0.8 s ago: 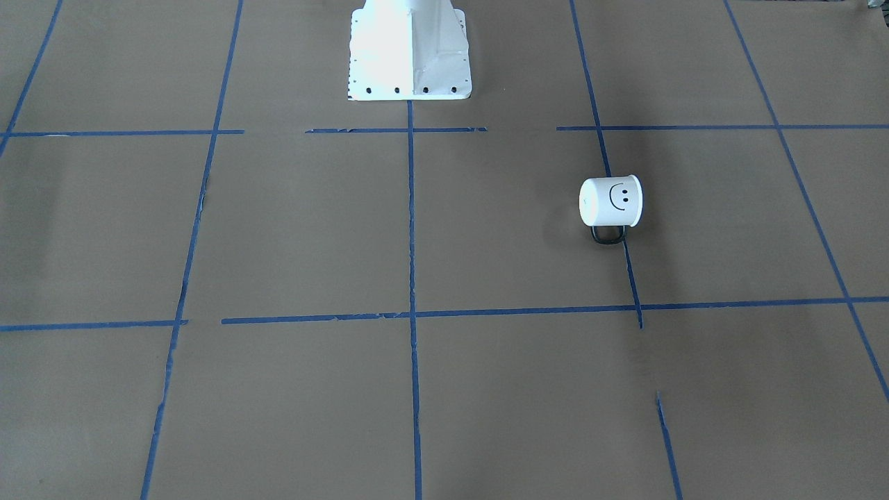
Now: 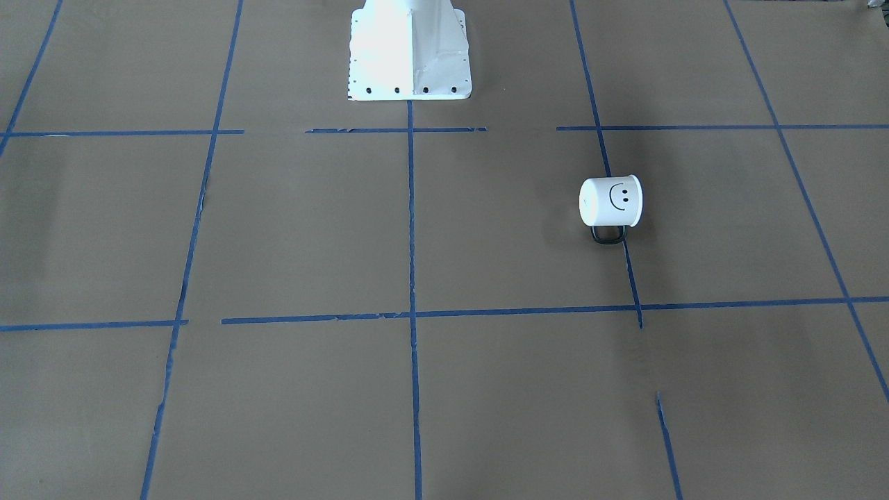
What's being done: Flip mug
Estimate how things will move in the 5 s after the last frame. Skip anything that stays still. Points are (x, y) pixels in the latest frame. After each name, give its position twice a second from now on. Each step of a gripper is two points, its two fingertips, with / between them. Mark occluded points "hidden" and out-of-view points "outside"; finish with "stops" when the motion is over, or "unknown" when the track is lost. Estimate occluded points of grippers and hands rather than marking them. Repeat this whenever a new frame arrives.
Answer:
white smiley mug: (611, 204) (611, 204) (611, 204) (611, 204) (611, 204) (609, 204) (602, 204) (572, 206) (536, 212) (486, 229) (451, 240)
robot's left gripper: outside (874, 202)/(823, 194) (744, 203)/(706, 197) (673, 201)/(645, 191) (661, 202)/(642, 184) (627, 205)/(614, 184) (598, 204)/(594, 196) (562, 199)/(562, 198) (517, 203)/(516, 202) (460, 230)/(457, 230) (408, 253)/(406, 254)

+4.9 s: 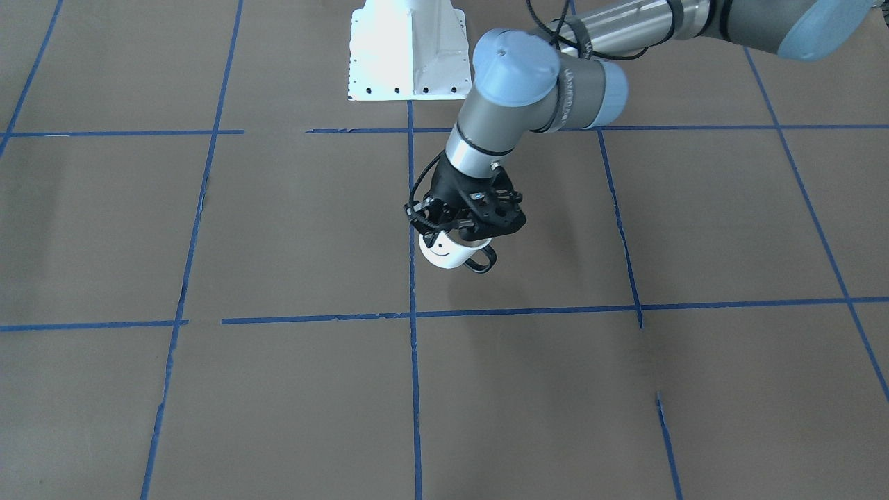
white smiley mug: (454, 242) (432, 232) (418, 226) stops
robot's left gripper: (413, 253)/(411, 254) (398, 241)/(395, 242) (405, 233)/(389, 237) (465, 200)/(411, 206) (672, 216)/(612, 210) outside/(877, 195) outside outside stops

